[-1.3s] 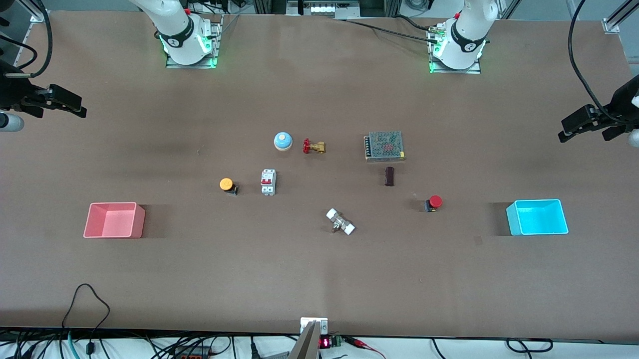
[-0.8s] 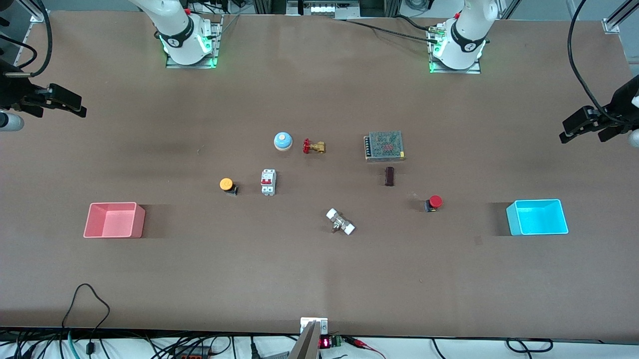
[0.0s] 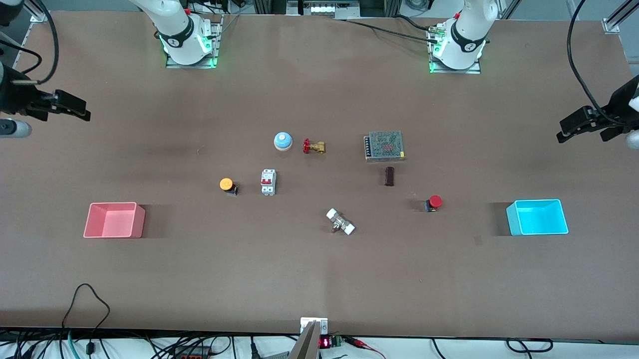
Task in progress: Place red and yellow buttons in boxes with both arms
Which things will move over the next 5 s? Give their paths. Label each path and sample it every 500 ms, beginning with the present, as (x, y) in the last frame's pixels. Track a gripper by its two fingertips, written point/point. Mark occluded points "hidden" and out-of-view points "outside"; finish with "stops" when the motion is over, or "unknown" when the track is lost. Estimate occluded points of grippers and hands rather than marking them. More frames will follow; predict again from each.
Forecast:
yellow push button: (229, 186) (229, 186) (229, 186) (229, 186) (229, 186) (229, 186) (229, 186) (229, 186) (223, 193) (201, 204) (149, 210)
robot's left gripper: (559, 140)/(600, 138) (526, 150)/(563, 149) (508, 165)/(545, 164) (474, 181)/(507, 180) (440, 193)/(470, 191) (423, 201)/(451, 198) (419, 204)/(446, 200) (421, 203)/(446, 200) (424, 203)/(444, 201) stops
robot's right gripper: (48, 118)/(87, 118) (90, 156)/(128, 153) (166, 173)/(198, 170) (204, 183)/(234, 182) (209, 185)/(237, 186) (210, 185)/(237, 187) (216, 184)/(239, 186) (219, 185)/(238, 187) (223, 186)/(234, 188) (194, 208)/(206, 210) (145, 210)/(157, 212)

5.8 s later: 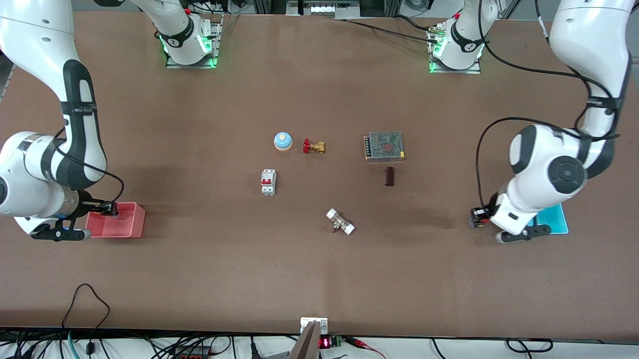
yellow push button: (106, 209) (111, 218) stops
red push button: (481, 218) (533, 218) (548, 215) (540, 214) (533, 214) stops
robot's left gripper: (475, 219)/(487, 216) (528, 219)/(541, 218) (548, 214)/(562, 214) (536, 215)/(548, 215) (529, 215)/(543, 215) (530, 219)/(552, 219) (529, 222)/(557, 222) (516, 201)/(548, 200) (533, 163)/(569, 162) (557, 143)/(598, 144) (564, 139)/(607, 139)
robot's right gripper: (101, 208)/(113, 209) (105, 218)/(118, 219) (108, 217)/(120, 218) (108, 218)/(128, 219) (92, 215)/(119, 216) (69, 181)/(101, 181) (46, 140)/(85, 140) (37, 134)/(76, 135) (37, 122)/(76, 124) (37, 114)/(75, 115) (36, 111)/(75, 113)

